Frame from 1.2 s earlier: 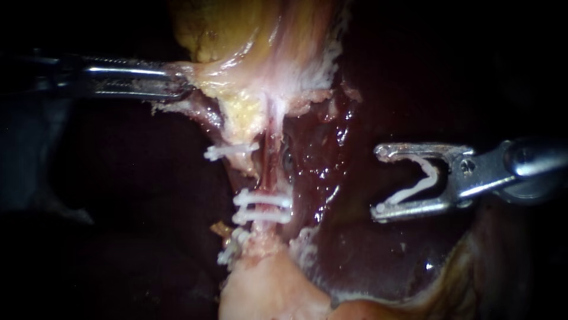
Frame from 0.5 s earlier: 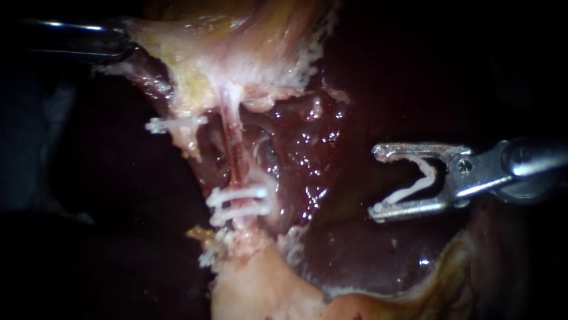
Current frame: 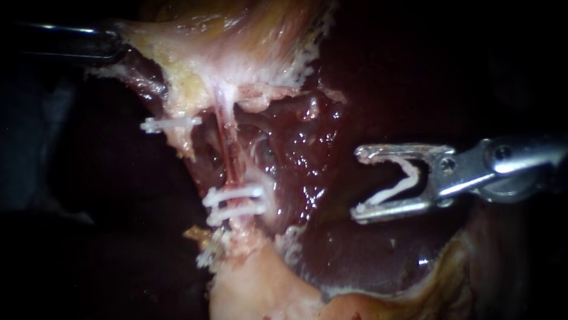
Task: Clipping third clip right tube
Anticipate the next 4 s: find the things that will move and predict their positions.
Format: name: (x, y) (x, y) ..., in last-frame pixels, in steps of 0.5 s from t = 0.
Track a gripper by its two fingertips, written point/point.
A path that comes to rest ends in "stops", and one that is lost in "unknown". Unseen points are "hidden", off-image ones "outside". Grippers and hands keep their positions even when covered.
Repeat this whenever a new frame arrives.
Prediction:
white surgical clip: (391, 183) (329, 180) (273, 175) (239, 167) (230, 157) (226, 152) (224, 150) (221, 149) (219, 148)
right gripper: (356, 154)/(351, 214) (298, 154)/(290, 209) (244, 153)/(235, 202) (207, 148)/(201, 193) (191, 142)/(192, 182) (184, 138)/(187, 175) (182, 140)/(183, 170) (180, 143)/(180, 165) (178, 146)/(177, 160)

